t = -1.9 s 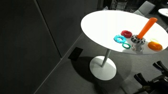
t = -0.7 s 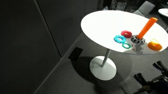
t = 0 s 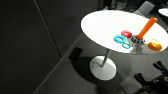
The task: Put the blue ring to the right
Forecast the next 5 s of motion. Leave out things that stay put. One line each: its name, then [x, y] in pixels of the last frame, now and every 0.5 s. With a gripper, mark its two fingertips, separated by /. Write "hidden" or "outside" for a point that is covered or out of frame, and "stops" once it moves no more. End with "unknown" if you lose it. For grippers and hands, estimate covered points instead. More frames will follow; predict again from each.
gripper: outside outside [164, 17]/[159, 20] [150, 23]/[144, 27] [139, 26]/[134, 30] [136, 27]/[130, 30] [134, 30]/[128, 33] [130, 33]/[124, 36] [128, 34]/[122, 37] stops

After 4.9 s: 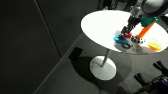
blue ring: [120, 39] [120, 39] [120, 39] [120, 39] [120, 39] [120, 39] [120, 39] [120, 39] [120, 39] [122, 39] [123, 38]
gripper: [128, 34]/[122, 37] [128, 34]/[122, 37] [129, 34]/[123, 38] [129, 34]/[123, 38] [129, 34]/[123, 38] [127, 34]/[121, 37] [125, 32]/[119, 36] [122, 34]/[116, 37] [122, 34]/[116, 38] [124, 34]/[118, 37] [125, 33]/[119, 37]

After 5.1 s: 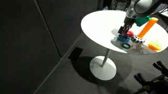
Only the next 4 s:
blue ring: [124, 38] [126, 37] [130, 37] [132, 36] [132, 36] [133, 37] [134, 37] [135, 37] [135, 37]
red ring: [128, 34] [130, 33] [134, 32] [137, 32] stops
orange peg with striped base: [144, 32] [146, 31] [150, 32] [152, 33] [152, 33] [153, 33] [154, 33] [155, 33] [156, 33]
orange ring: [155, 46] [155, 46] [156, 46] [158, 47] [158, 47] [159, 48] [159, 48] [160, 48] [160, 49]
thin yellow ring: [154, 41] [154, 41] [154, 41] [154, 41] [154, 41] [155, 41] [156, 42] [157, 42] [158, 42]
gripper: [125, 33]/[120, 36] [128, 33]/[122, 36] [132, 32]/[125, 35] [134, 32]/[128, 34] [134, 32]/[128, 34] [136, 32]/[129, 35] [137, 33]/[131, 35] [139, 33]/[132, 35] [140, 33]/[133, 35]

